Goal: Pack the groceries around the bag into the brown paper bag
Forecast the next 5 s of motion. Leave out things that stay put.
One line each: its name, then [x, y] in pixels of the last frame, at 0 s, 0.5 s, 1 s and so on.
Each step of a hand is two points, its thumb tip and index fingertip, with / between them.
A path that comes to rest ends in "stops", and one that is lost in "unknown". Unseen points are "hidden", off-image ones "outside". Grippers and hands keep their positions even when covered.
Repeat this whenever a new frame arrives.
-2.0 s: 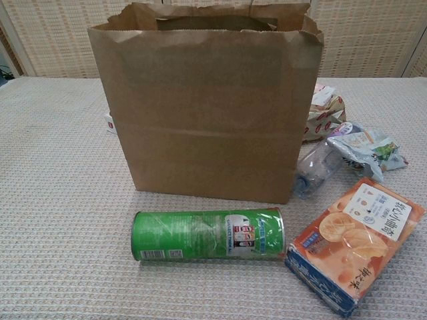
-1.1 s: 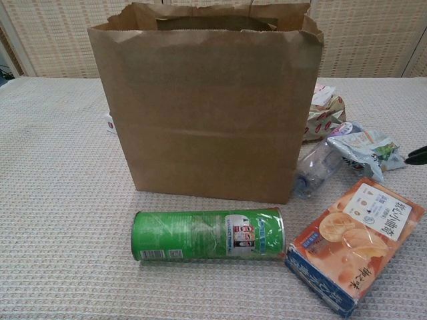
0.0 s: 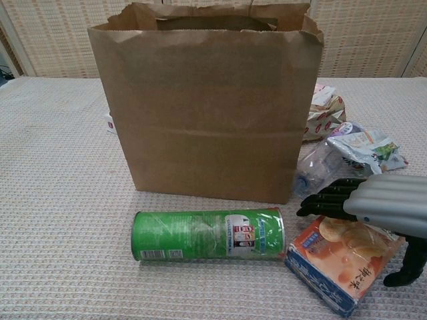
orange and blue cookie box: [355, 245] [360, 239] [357, 50] hidden [247, 1] hidden hidden hidden hidden hidden hidden
robot hand: [385, 282]/[298, 213] [387, 270]/[322, 208] [368, 97]/[327, 10] outside outside [203, 29]/[190, 0] outside [409, 76]/[382, 7] [403, 152]/[363, 88] [387, 174]/[351, 115] [378, 167]/[348, 119]

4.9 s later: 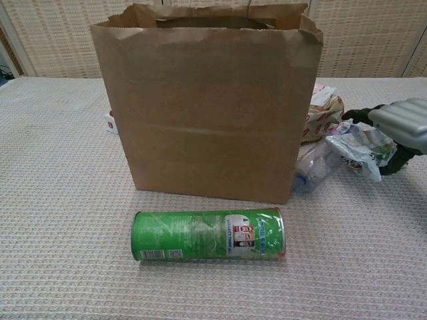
pale blue snack packet: [365, 151] [383, 134] [387, 59] hidden [249, 1] [227, 21] [248, 39] hidden hidden hidden hidden
robot hand: [378, 171]/[342, 118] [382, 144]/[372, 118] [389, 70]/[387, 37] outside outside [225, 25]/[213, 7] outside [381, 29]/[337, 0] [399, 114]/[343, 39] [382, 177]/[324, 125] [351, 174]/[316, 139]

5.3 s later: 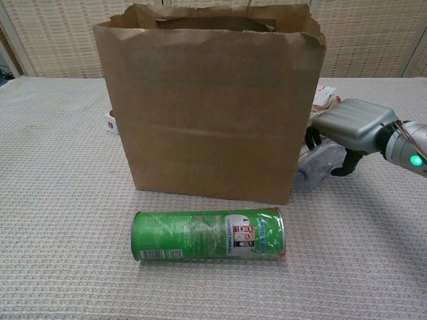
clear plastic bottle: [325, 157] [355, 88] [374, 5] hidden hidden [200, 2] [188, 3] [173, 12] [157, 32] [145, 47] [145, 47]
robot hand: [332, 173]/[311, 148] [359, 101]/[335, 79] [371, 18]/[344, 0] outside outside outside outside [176, 45]/[157, 3] outside outside outside

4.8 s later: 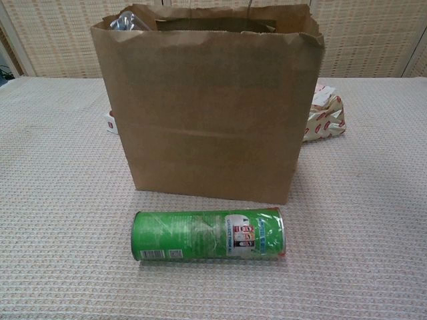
gold and red foil packet: [316, 121] [316, 121] [316, 121] [317, 124] [330, 113] [362, 60] hidden [267, 6] [221, 27] [220, 50] hidden
robot hand: outside [400, 89]/[378, 20] [339, 125]/[313, 81] [311, 136]/[293, 111] [313, 121]/[306, 101] [336, 67]/[344, 39] outside outside [214, 21]/[196, 8] [254, 7]/[224, 0] [275, 37]/[230, 2]

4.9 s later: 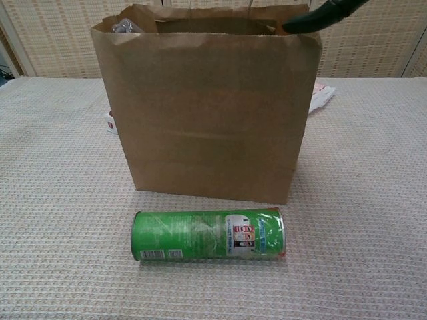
green chip can: [208, 235] [208, 235] [208, 235] [208, 235] [208, 235] [208, 235] [198, 222] [163, 129] [194, 7] [231, 8] [254, 8]
robot hand: [283, 27]/[237, 0] [242, 80]/[200, 11] [224, 117]/[165, 8] [239, 184]/[177, 81] [232, 249]/[177, 164] [217, 269]/[175, 199] [205, 247]/[181, 200] [163, 189]/[144, 127] outside outside [228, 16]/[213, 0]

